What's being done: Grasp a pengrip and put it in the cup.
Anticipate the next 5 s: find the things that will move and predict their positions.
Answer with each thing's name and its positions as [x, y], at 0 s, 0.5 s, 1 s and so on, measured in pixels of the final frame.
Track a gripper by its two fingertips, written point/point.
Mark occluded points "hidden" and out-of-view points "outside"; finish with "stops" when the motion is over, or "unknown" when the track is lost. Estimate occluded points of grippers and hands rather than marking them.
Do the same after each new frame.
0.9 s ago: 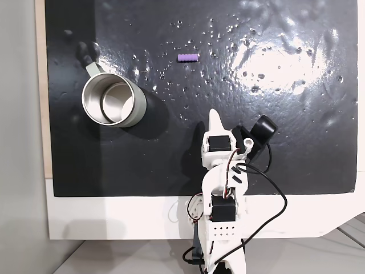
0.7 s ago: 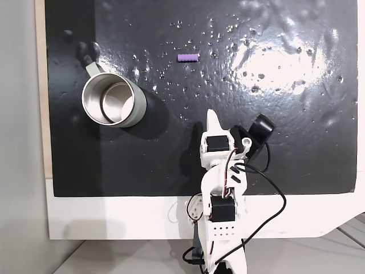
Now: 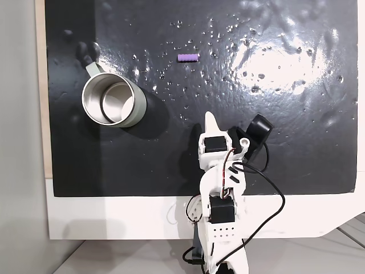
gripper: [213, 114]/[213, 114] [206, 105]/[206, 105] [204, 82]/[204, 57] [200, 65]/[202, 36] [192, 67]/[191, 41] [191, 67]/[190, 45] [193, 65]/[193, 64] [201, 49]/[201, 48] [153, 65]/[152, 64] [112, 98]/[111, 97] [112, 102]/[79, 75]

